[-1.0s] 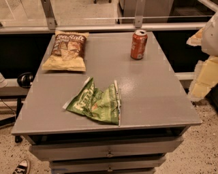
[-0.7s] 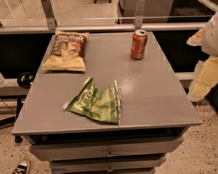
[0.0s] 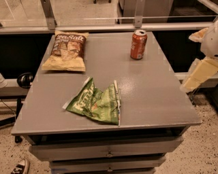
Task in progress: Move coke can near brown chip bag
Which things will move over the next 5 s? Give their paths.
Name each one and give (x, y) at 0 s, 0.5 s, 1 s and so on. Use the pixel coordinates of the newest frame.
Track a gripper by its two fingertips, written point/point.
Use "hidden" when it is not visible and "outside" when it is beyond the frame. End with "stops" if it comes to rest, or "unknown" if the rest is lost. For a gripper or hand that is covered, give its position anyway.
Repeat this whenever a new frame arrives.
red coke can: (139, 45) (139, 45) (139, 45) (139, 45) (138, 44) (136, 43) (135, 42) (125, 39) (111, 41) (99, 48) (91, 53)
robot gripper with yellow fingers: (182, 89)/(190, 37) (167, 77)/(183, 34) (150, 64)/(173, 32) (135, 60)/(158, 37) (129, 55)/(148, 38) (127, 51)/(139, 36) (125, 46)/(131, 35) (115, 43)/(122, 33) (100, 46)/(108, 35) (88, 53)/(96, 41) (80, 57)/(88, 45)

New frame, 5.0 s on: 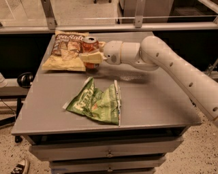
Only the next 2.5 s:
red coke can: (91, 53) (89, 54) (88, 54) (90, 58) stops
robot gripper with yellow fingers: (80, 57)/(88, 45) (78, 58)/(87, 45) (77, 60)/(86, 45) (79, 70)/(90, 42) (94, 71)/(104, 39) (115, 70)/(122, 37)

